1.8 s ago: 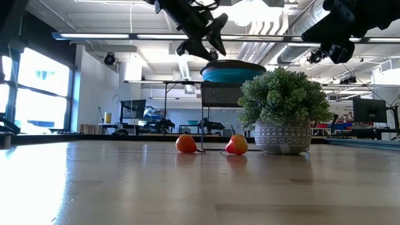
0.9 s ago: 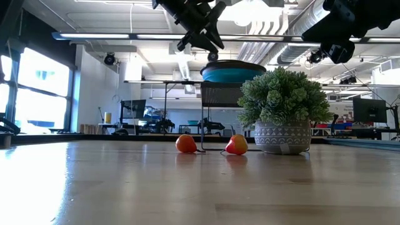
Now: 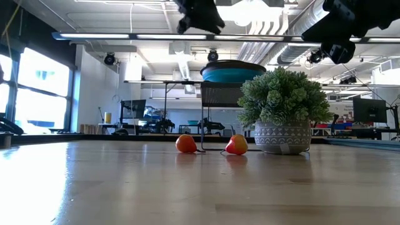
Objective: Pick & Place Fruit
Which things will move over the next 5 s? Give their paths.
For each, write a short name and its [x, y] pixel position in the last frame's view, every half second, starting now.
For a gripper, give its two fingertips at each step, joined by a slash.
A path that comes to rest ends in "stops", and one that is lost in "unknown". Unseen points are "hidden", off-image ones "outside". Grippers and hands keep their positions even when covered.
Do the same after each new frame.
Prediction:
robot's left gripper: [221, 32]/[225, 26] [217, 8]/outside [211, 36]/[216, 25] [152, 47]/[152, 38] [151, 72]/[150, 65] [152, 101]/[152, 96] [160, 103]/[160, 95] [163, 103]/[162, 91] [168, 127]/[165, 114] [173, 140]/[167, 138] [183, 147]/[179, 147]
robot's right gripper: [303, 36]/[303, 36] [303, 36]/[303, 37] [303, 37]/[303, 37] [300, 42]/[300, 42] [297, 51]/[297, 51] [296, 54]/[296, 54] stops

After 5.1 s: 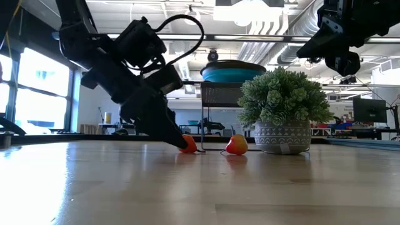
orange-yellow pear: [186, 144] [186, 144] [186, 144] [186, 144] [187, 144] [188, 140] [193, 141] [175, 144] [172, 145] [174, 145] [176, 146]
robot's left gripper: [188, 147]/[184, 147] [187, 150]/[184, 152] [185, 152]/[184, 152] [183, 153]/[182, 154] [184, 153]/[184, 152] [186, 151]/[188, 147] [196, 109]/[197, 99] [190, 101]/[189, 91] [172, 117]/[176, 104] [167, 110]/[174, 92] [178, 109]/[175, 99]

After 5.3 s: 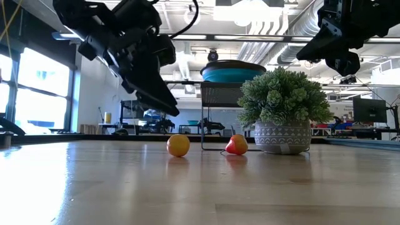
robot's left gripper: [175, 114]/[173, 105] [191, 94]/[199, 80] [169, 53]/[181, 41] [189, 58]/[189, 58] [177, 86]/[177, 85] [166, 101]/[172, 99] [152, 111]/[188, 99] [151, 135]/[195, 123] [146, 148]/[190, 139] [153, 153]/[197, 143] [152, 160]/[194, 150]
robot's right gripper: [297, 56]/[297, 56] [303, 52]/[303, 52] [298, 7]/[298, 7] [298, 2]/[298, 2] [299, 5]/[299, 5] [299, 9]/[299, 9] [300, 12]/[300, 12] [301, 16]/[301, 16] stops

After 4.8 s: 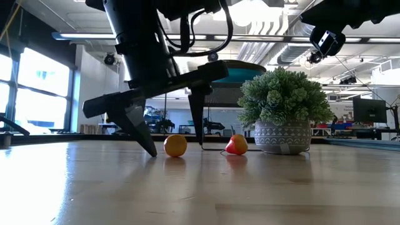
orange-yellow pear: [176, 146] [176, 146] [173, 146] [171, 146] [171, 146] [171, 146] [172, 140] [190, 94] [224, 36] [235, 42] [231, 51]
robot's left gripper: [152, 159]/[196, 149] [155, 159]/[187, 152] [159, 156]/[184, 151] [161, 154]/[184, 149] [160, 154]/[183, 150] [161, 154]/[178, 151] [163, 152]/[181, 149] [181, 100]/[198, 97] [218, 42]/[230, 38] [231, 47]/[240, 43] [228, 58]/[237, 54]

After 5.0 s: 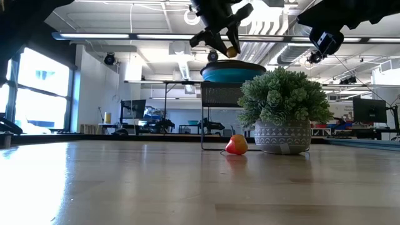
robot's left gripper: [229, 57]/[237, 54] [229, 57]/[237, 53] [227, 58]/[239, 53] [229, 56]/[242, 51] [239, 36]/[247, 31] [236, 19]/[238, 17] [234, 45]/[234, 45] [208, 55]/[208, 55] [201, 70]/[201, 70] [201, 71]/[203, 68] [198, 76]/[207, 60]
robot's right gripper: [298, 18]/[298, 18] [297, 18]/[297, 18] [297, 18]/[297, 18] [297, 18]/[297, 18] [298, 17]/[298, 17] [303, 12]/[303, 12] [299, 16]/[299, 16] [292, 21]/[292, 21] [291, 18]/[291, 18] [295, 14]/[295, 14] [295, 14]/[295, 14]

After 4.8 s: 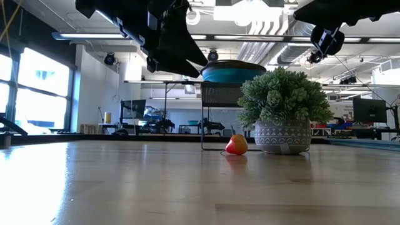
robot's left gripper: [199, 75]/[206, 64] [196, 79]/[206, 61] [200, 105]/[212, 90] [216, 123]/[232, 112] [213, 140]/[231, 140] [228, 148]/[251, 151] [222, 149]/[245, 154] [223, 150]/[247, 152] [223, 151]/[248, 151] [224, 151]/[247, 152] [227, 152]/[244, 151]

